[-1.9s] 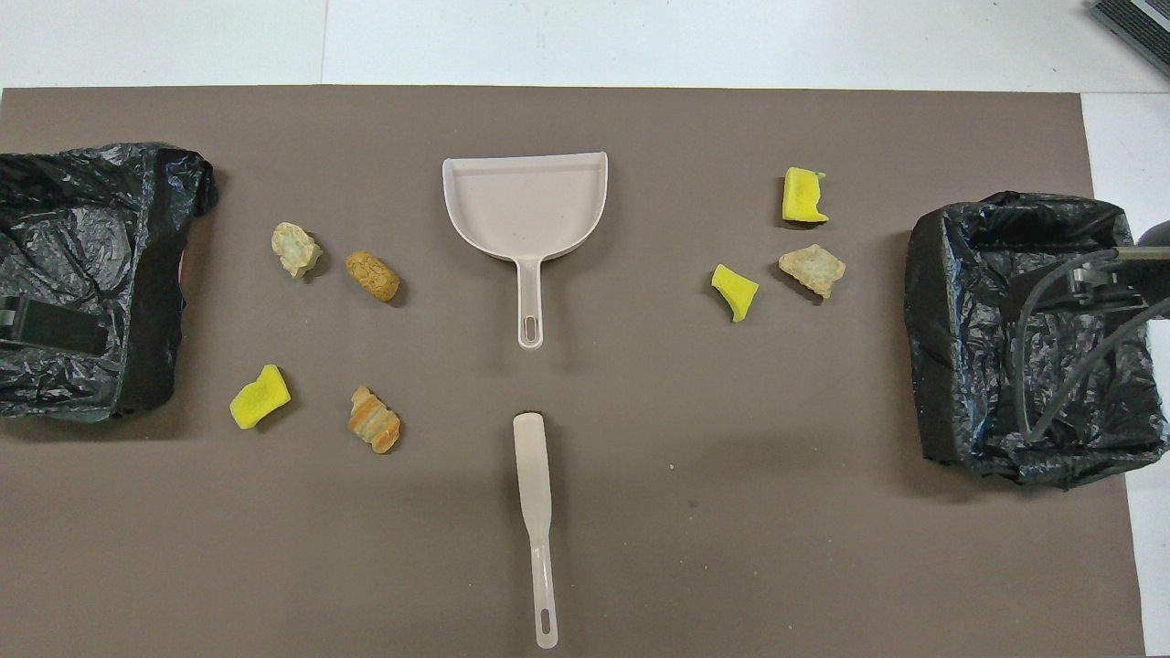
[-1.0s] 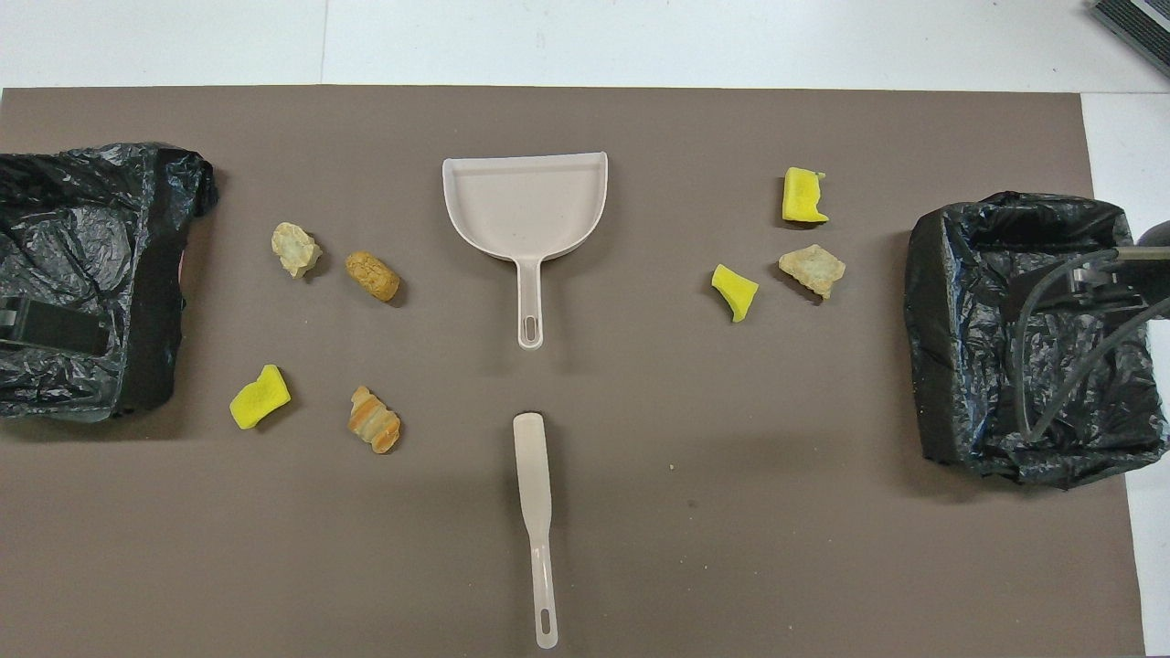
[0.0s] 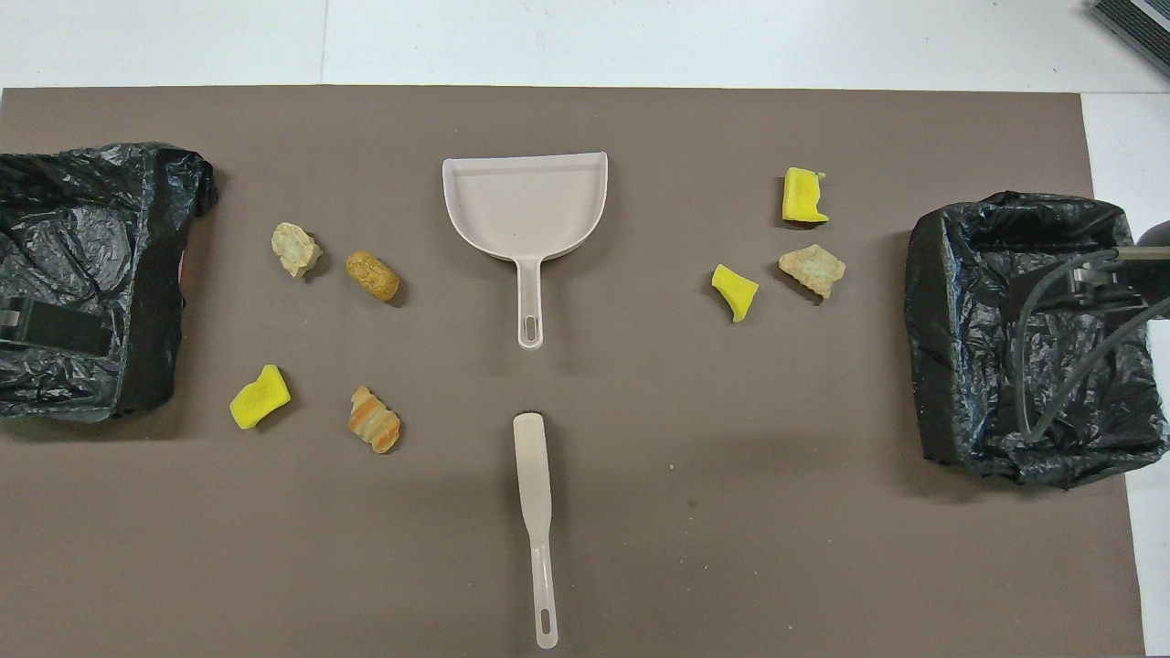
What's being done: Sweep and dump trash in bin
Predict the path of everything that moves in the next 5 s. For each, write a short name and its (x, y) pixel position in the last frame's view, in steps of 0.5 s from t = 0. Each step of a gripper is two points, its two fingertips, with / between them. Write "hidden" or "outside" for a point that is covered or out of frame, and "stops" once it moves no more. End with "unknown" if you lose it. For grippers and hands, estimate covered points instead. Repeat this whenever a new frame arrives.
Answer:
beige hand brush: (536, 523) (536, 523) (536, 523) (536, 523) (536, 523) (536, 523) (536, 523) (535, 523) (535, 522) (504, 517) (391, 495)
robot's left gripper: (106, 343)/outside (158, 390)/(46, 373) (280, 436)/(176, 420) (446, 475)/(353, 473) (510, 510)/(426, 508) (562, 537)/(487, 535) (569, 555)/(499, 550) (561, 576)/(499, 570) (544, 564)/(524, 562) (484, 563)/(463, 564) (373, 537)/(351, 541)
robot's right gripper: (1107, 312)/(1010, 308) (1107, 312)/(1010, 308) (1107, 312)/(1010, 308) (1107, 312)/(1010, 308) (1107, 312)/(1010, 308) (1107, 312)/(1010, 308) (1105, 312)/(1007, 309) (1106, 317)/(1008, 314) (1078, 318)/(981, 319) (925, 278)/(839, 281) (764, 268)/(688, 265)

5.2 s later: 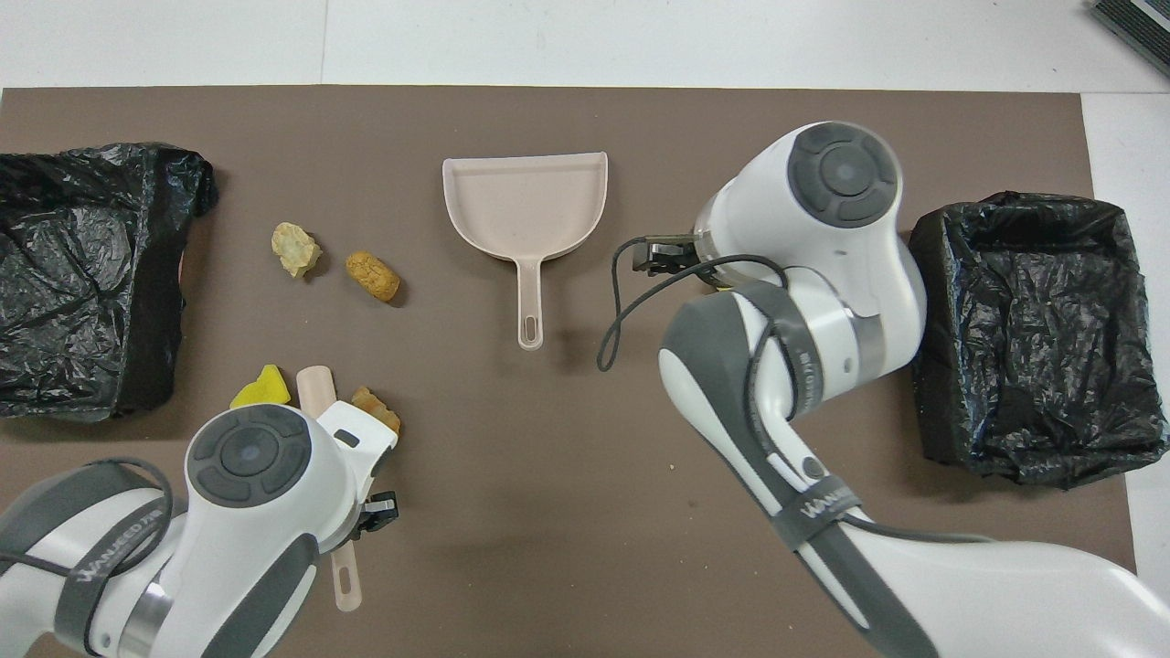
beige dustpan: (526, 223) (526, 223) (527, 223) (534, 217) (559, 210) (615, 237) (665, 271) (633, 326) (615, 343) stops
beige hand brush: (329, 483) (246, 473) (229, 486) (293, 462) (313, 444) (288, 370) (239, 298) (211, 215) (233, 256) (258, 297) (297, 336)
yellow sponge piece: (260, 397) (260, 397) (263, 395) (321, 374) (354, 364) (351, 356) (351, 356) (351, 356) (351, 356) (351, 356) (380, 367)
golden brown nugget: (373, 276) (373, 276) (373, 276) (373, 276) (373, 276) (373, 276) (373, 276) (373, 276) (373, 276) (375, 276) (396, 295)
pale beige food chunk: (296, 249) (296, 249) (296, 249) (296, 249) (296, 249) (296, 249) (296, 249) (296, 249) (295, 265) (308, 303) (353, 340)
robot's left gripper: (339, 524)/(317, 530) (268, 514)/(247, 526) (272, 516)/(252, 528) (320, 502)/(299, 509) (329, 469)/(306, 473) (253, 385)/(231, 382) (211, 279)/(190, 271) (186, 247)/(169, 234) (204, 298)/(190, 284) (236, 347)/(224, 333) (276, 380)/(259, 371)
robot's right gripper: (696, 270)/(626, 266) (585, 274)/(520, 272) (553, 289)/(515, 293) (554, 284)/(532, 286) (627, 268)/(606, 278) (745, 271)/(734, 292) (761, 281)/(759, 304) (713, 314)/(714, 337) (703, 321)/(704, 344) stops

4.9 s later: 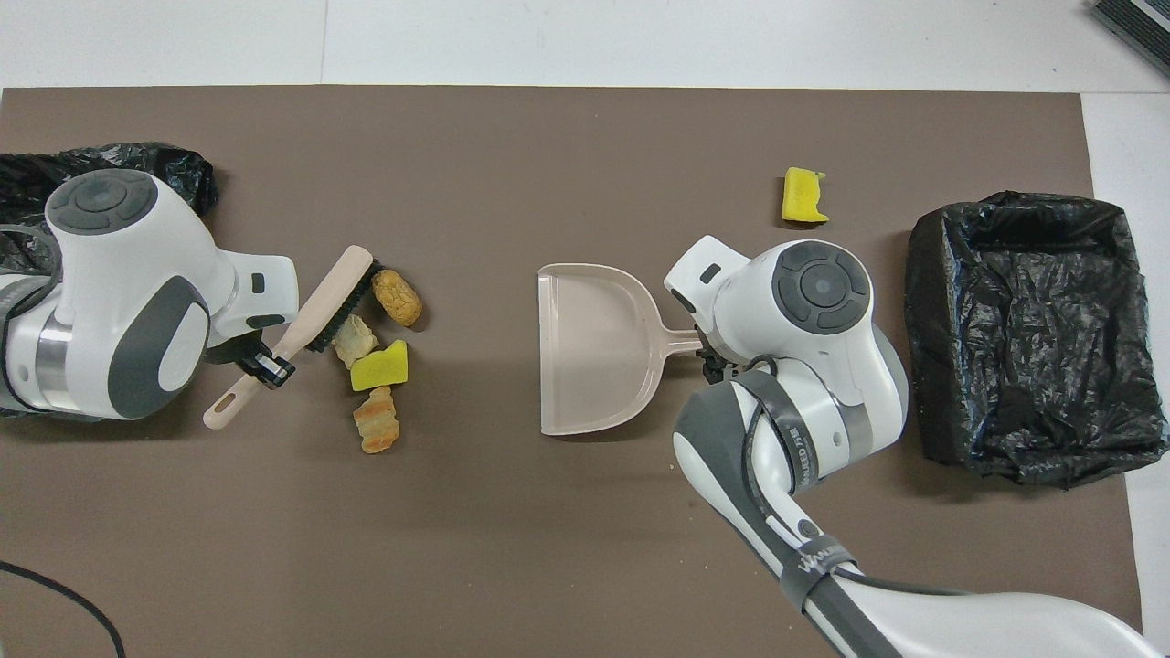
beige dustpan: (609, 347) (609, 347) (609, 348) (605, 351) (593, 358) (587, 361) (574, 364) stops
beige hand brush: (298, 333) (288, 359) (270, 418) (290, 442) (366, 429) (474, 437) (544, 419) (480, 357) (341, 287) (352, 320) (431, 383)
yellow sponge piece: (380, 367) (380, 367) (380, 367) (380, 367) (401, 365) (504, 357) (557, 350) (559, 349) (559, 349) (565, 351) (579, 357)
orange striped bread piece: (377, 420) (377, 420) (377, 420) (377, 420) (400, 417) (506, 435) hidden (563, 411) stops
golden brown nugget: (397, 296) (395, 291) (395, 291) (395, 291) (396, 290) (406, 285) (406, 285) (406, 285) (406, 285) (430, 294) (495, 320)
pale beige food chunk: (353, 340) (351, 338) (351, 338) (351, 338) (372, 333) (473, 320) (483, 322) (483, 322) (483, 322) (495, 331) (531, 355)
robot's left gripper: (271, 377)/(255, 367) (280, 407)/(258, 403) (285, 467)/(263, 472) (357, 466)/(338, 474) (439, 460)/(421, 467) (531, 481)/(512, 485) (585, 444)/(565, 448) (470, 375)/(451, 381) (330, 330)/(310, 332) (330, 369)/(312, 366) (414, 429)/(396, 423)
robot's right gripper: (703, 326)/(704, 348) (702, 327)/(704, 349) (702, 327)/(703, 349) (689, 333)/(691, 356) (683, 335)/(685, 357) (670, 341)/(671, 363) stops

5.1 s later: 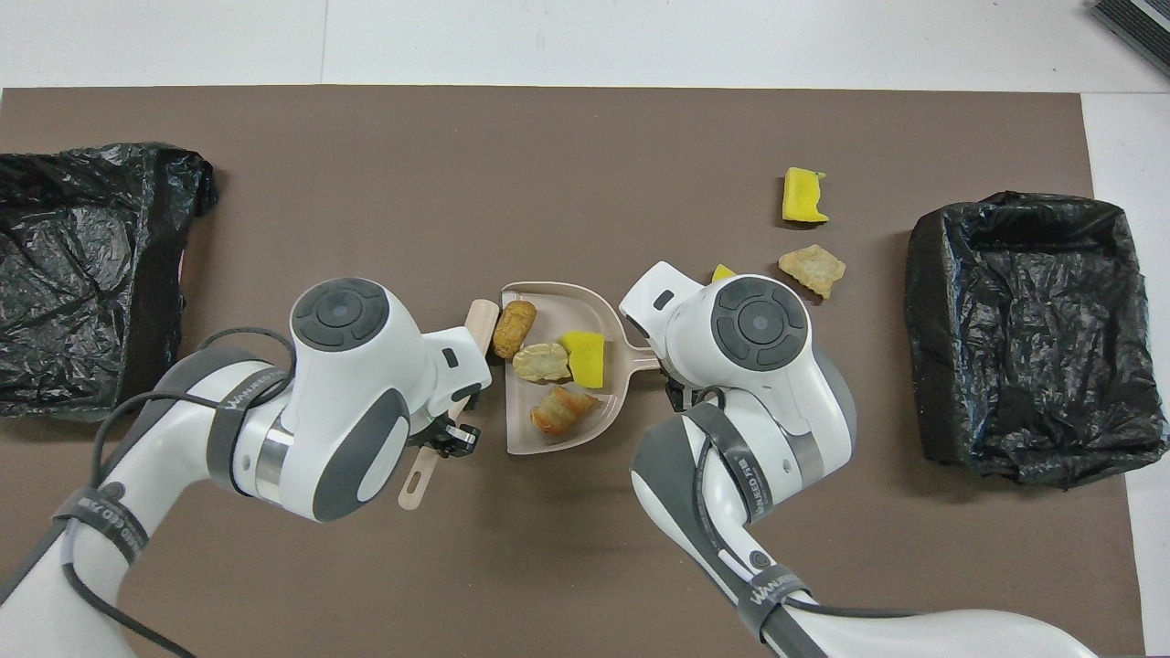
beige dustpan: (574, 364) (576, 362) (579, 361) (620, 342) (695, 321) (803, 303) (963, 303) (1078, 318) (1128, 321) (1156, 317) (1164, 319)
beige hand brush: (453, 400) (470, 408) (464, 400) (491, 436) (530, 521) (547, 571) (558, 581) (559, 584) (563, 584) stops
yellow sponge piece: (583, 358) (601, 359) (603, 357) (646, 342) (720, 318) (827, 298) (986, 298) (1104, 313) (1140, 314) (1146, 308) (1158, 307)
orange striped bread piece: (563, 411) (569, 414) (570, 412) (609, 396) (684, 378) (793, 362) (948, 360) (1057, 375) (1071, 381) (1051, 382) (1058, 384)
golden brown nugget: (514, 327) (541, 342) (543, 340) (584, 323) (653, 301) (758, 283) (917, 281) (1023, 293) (1047, 291) (1042, 282) (1048, 276)
pale beige food chunk: (541, 362) (564, 370) (565, 368) (605, 351) (678, 330) (785, 312) (942, 311) (1052, 326) (1068, 331) (1050, 331) (1062, 337)
robot's left gripper: (441, 443)/(423, 437) (492, 453)/(473, 450) (483, 445)/(463, 447) (513, 480)/(493, 484) (540, 576)/(520, 579) (567, 627)/(547, 629) (574, 636)/(554, 638) (577, 638)/(557, 641) (590, 604)/(540, 608) (583, 480)/(514, 474) (503, 342)/(431, 333)
robot's right gripper: (667, 343)/(669, 365) (667, 343)/(669, 365) (669, 343)/(670, 365) (715, 328)/(715, 351) (795, 299)/(796, 323) (910, 269)/(914, 293) (1095, 275)/(1099, 301) outside outside outside outside

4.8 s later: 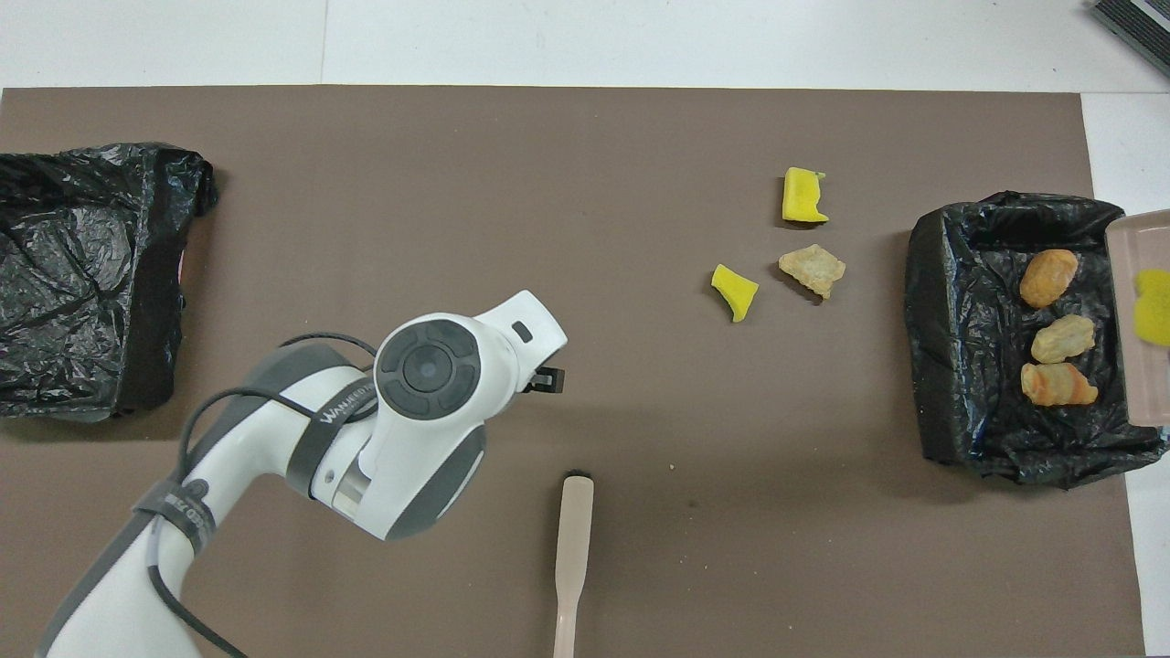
beige dustpan: (1165, 318) (1162, 320) (1159, 318) (1155, 323) (1141, 307) (1137, 318) (1083, 319) (932, 294) (791, 256) (668, 233) (556, 247)
yellow sponge piece: (1157, 305) (1157, 309) (1138, 311) (1130, 316) (1060, 305) (1028, 309) (978, 311) (977, 312) hidden hidden (976, 313)
robot's left gripper: (538, 376)/(468, 369) (410, 281)/(328, 271) (233, 290)/(128, 270) (177, 343)/(63, 321) (156, 347)/(44, 330) (154, 342)/(43, 327) (145, 331)/(31, 316) (145, 340)/(32, 324) (146, 344)/(33, 328) stops
robot's right gripper: outside outside outside outside outside outside outside (1092, 309)/(1084, 337) (898, 310)/(879, 331) (724, 302)/(701, 311) (578, 323)/(556, 325)

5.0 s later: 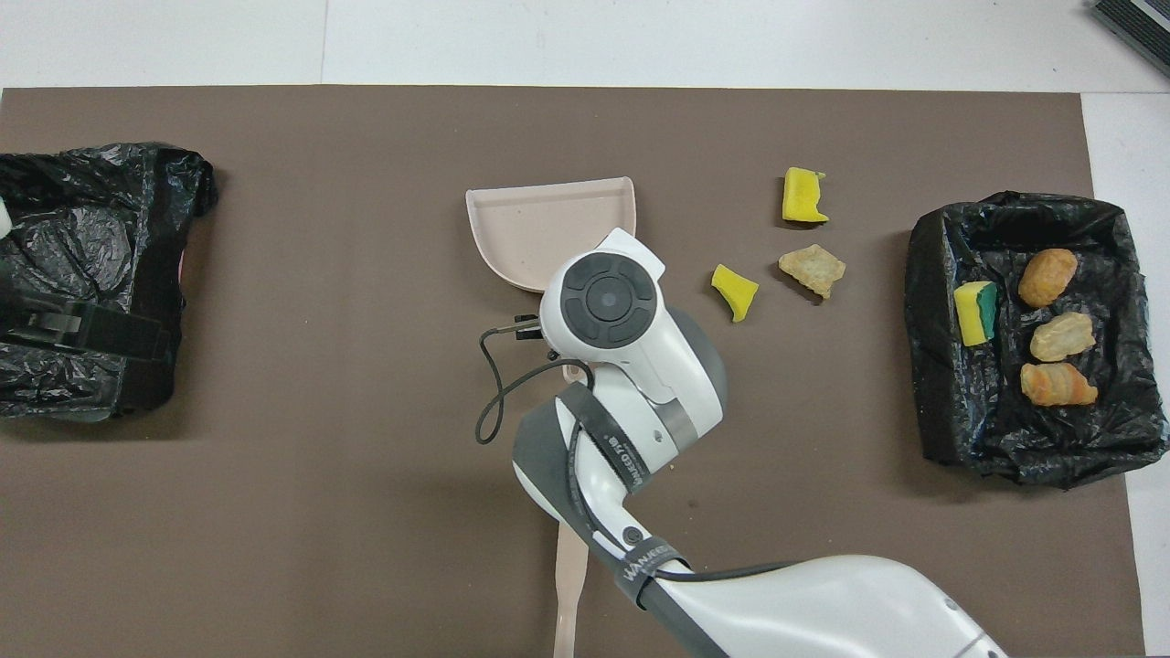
beige dustpan: (556, 247) (554, 238) (554, 238) (554, 238) (554, 238) (554, 238) (554, 238) (554, 238) (553, 238) (545, 244) (532, 249)
beige hand brush: (570, 581) (570, 581) (570, 581) (570, 581) (570, 581) (571, 581) (573, 583) (575, 586) (581, 573) (630, 492) (707, 416)
robot's left gripper: (154, 343)/(41, 326) (163, 339)/(51, 321) (221, 283)/(114, 269) (414, 237)/(326, 232) (497, 235)/(421, 231) (539, 258)/(467, 256) (575, 284)/(506, 283) (582, 296)/(517, 295) (572, 299)/(529, 297) (560, 298)/(537, 297) (511, 326)/(488, 318)
robot's right gripper: (580, 323)/(557, 325) (589, 309)/(539, 310) (626, 351)/(551, 353) (647, 466)/(569, 458) (621, 561)/(545, 547) (631, 650)/(553, 636) (602, 656)/(531, 640) (590, 651)/(537, 638) (574, 630)/(555, 625) (599, 553)/(579, 547) (721, 464)/(700, 461)

